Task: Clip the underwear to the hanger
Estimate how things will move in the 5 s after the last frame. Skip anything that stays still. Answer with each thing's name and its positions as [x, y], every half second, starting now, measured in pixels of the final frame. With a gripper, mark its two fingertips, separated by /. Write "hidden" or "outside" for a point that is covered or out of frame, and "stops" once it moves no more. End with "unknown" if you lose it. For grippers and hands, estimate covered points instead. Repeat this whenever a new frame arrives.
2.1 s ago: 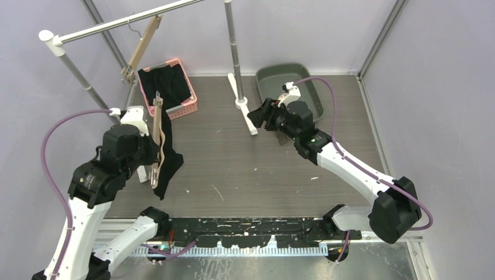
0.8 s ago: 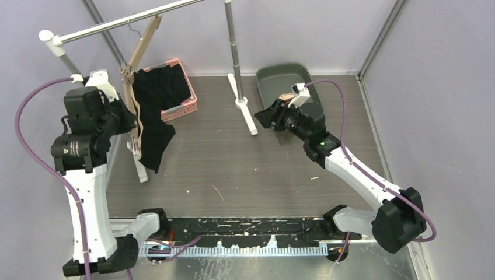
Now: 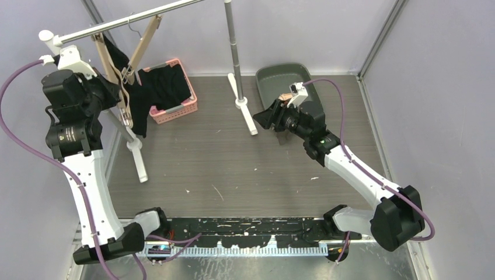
wooden clip hanger: [113, 80] [111, 62] [108, 43] [109, 39] [110, 37] [110, 45] [116, 57] [176, 120] [177, 123] stops
black underwear with beige waistband: [126, 87] [125, 71] [125, 54] [127, 52] [126, 50] [124, 57] [125, 69] [147, 116] [153, 119] stops
robot's left gripper: [115, 86]/[116, 86] [115, 69]/[116, 68] [110, 54]/[112, 53] [111, 48]/[112, 48] [112, 49]/[114, 49] [112, 55]/[113, 55] [114, 61]/[118, 60] [114, 62]/[119, 60] [114, 77]/[120, 74] [113, 98]/[123, 92] [135, 120]/[148, 113]
robot's right gripper: [255, 116]/[266, 116] [255, 115]/[267, 115] [255, 115]/[267, 115] [255, 116]/[266, 116] [254, 116]/[266, 116] [254, 115]/[266, 115] [254, 115]/[266, 115] [254, 115]/[266, 115] [251, 118]/[262, 118] [244, 122]/[254, 121] [244, 121]/[254, 120]

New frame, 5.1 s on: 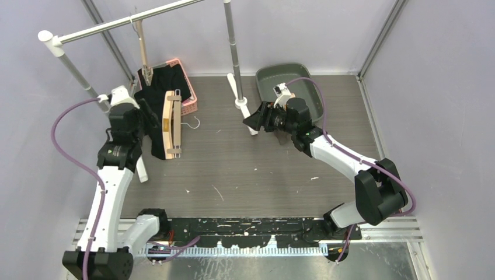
robot's left gripper: [141, 122]/[155, 115] [154, 132]/[172, 128] [162, 130]/[183, 131] [168, 132]/[186, 134] [172, 127]/[186, 129] [170, 128]/[184, 132] [167, 132]/[180, 136] [168, 133]/[179, 137] [170, 135]/[177, 138] [170, 137]/[175, 139] [167, 133]/[171, 133]
robot's right gripper: [244, 121]/[254, 120] [246, 119]/[257, 118] [250, 116]/[261, 115] [252, 115]/[263, 115] [255, 115]/[266, 114] stops

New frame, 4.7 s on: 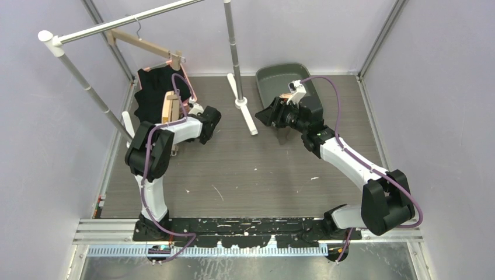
wooden clip hanger: [175, 122] [169, 118] [161, 116] [154, 116] [148, 120] [132, 116] [116, 98] [104, 81] [97, 66] [98, 58] [98, 59]
black underwear with beige waistband: [155, 120] [154, 120] [156, 123] [158, 127] [158, 132] [142, 124] [128, 106] [118, 93] [109, 81] [108, 75] [112, 77]
robot's left gripper: [169, 135]/[173, 136] [166, 131]/[168, 131] [161, 128]/[163, 128] [153, 129]/[156, 129] [148, 133]/[151, 133] [135, 130]/[138, 129] [121, 117]/[124, 115] [111, 105]/[114, 104] [101, 85]/[104, 84] [103, 75]/[106, 74] [104, 74]/[107, 73]

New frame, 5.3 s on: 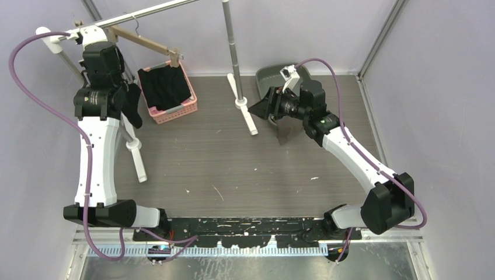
wooden clip hanger: [100, 63] [99, 71] [99, 76] [102, 76] [102, 71] [101, 65] [103, 60] [104, 61] [106, 58] [106, 61] [107, 63]
black underwear with beige waistband: [114, 81] [115, 89] [118, 92] [120, 91] [119, 87] [117, 82] [116, 81] [118, 84] [123, 92] [119, 88] [123, 91]
robot's left gripper: [103, 75]/[106, 74] [102, 75]/[105, 74] [103, 81]/[106, 80] [106, 83]/[109, 81] [103, 83]/[107, 82] [103, 74]/[106, 73] [107, 69]/[110, 68] [97, 66]/[113, 61] [93, 54]/[117, 47] [110, 51]/[132, 44] [134, 48]/[155, 42]
robot's right gripper: [249, 109]/[259, 107] [246, 111]/[256, 110] [245, 111]/[255, 109] [244, 112]/[254, 110] [243, 112]/[253, 110] [243, 112]/[253, 110] [242, 109]/[252, 107] [242, 109]/[252, 106] [242, 106]/[252, 104] [223, 95]/[235, 91] [220, 100]/[232, 96]

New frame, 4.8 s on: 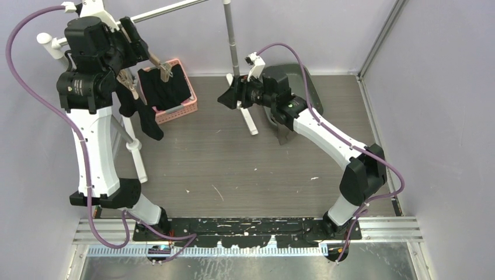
wooden clip hanger: [145, 52] [146, 49] [148, 50] [147, 50] [146, 50] [144, 50] [142, 50] [141, 50] [139, 49] [137, 48] [136, 46]
robot's left gripper: [126, 50]/[146, 44] [147, 50]/[168, 45] [151, 57]/[173, 53] [151, 62]/[173, 58] [154, 66]/[176, 63] [151, 69]/[174, 66] [146, 71]/[168, 68] [142, 71]/[165, 67] [143, 71]/[165, 68] [144, 72]/[162, 70] [147, 72]/[150, 71]
robot's right gripper: [219, 99]/[231, 95] [223, 105]/[236, 102] [226, 108]/[238, 105] [226, 110]/[238, 106] stops

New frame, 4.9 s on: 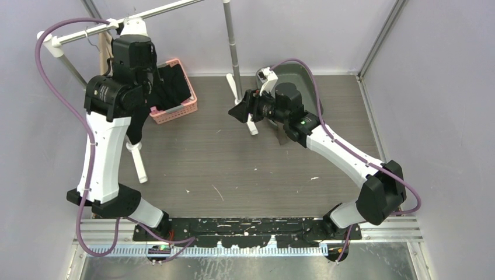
black underwear with beige waistband: [124, 94] [122, 98] [123, 101] [121, 91] [118, 84] stops
wooden clip hanger: [135, 46] [137, 39] [148, 39] [161, 45] [176, 59] [190, 76] [196, 81] stops
robot's left gripper: [148, 71]/[150, 71] [141, 69]/[144, 69] [146, 69]/[150, 68] [158, 72]/[161, 72] [169, 86]/[172, 86] [185, 104]/[188, 104] stops
robot's right gripper: [229, 112]/[241, 108] [229, 112]/[241, 108] [229, 111]/[241, 108] [230, 113]/[242, 109] [245, 106]/[259, 105] [272, 97]/[286, 101] [272, 89]/[285, 93] [277, 93]/[289, 96] [276, 97]/[286, 100] [282, 98]/[282, 98] [292, 77]/[292, 78]

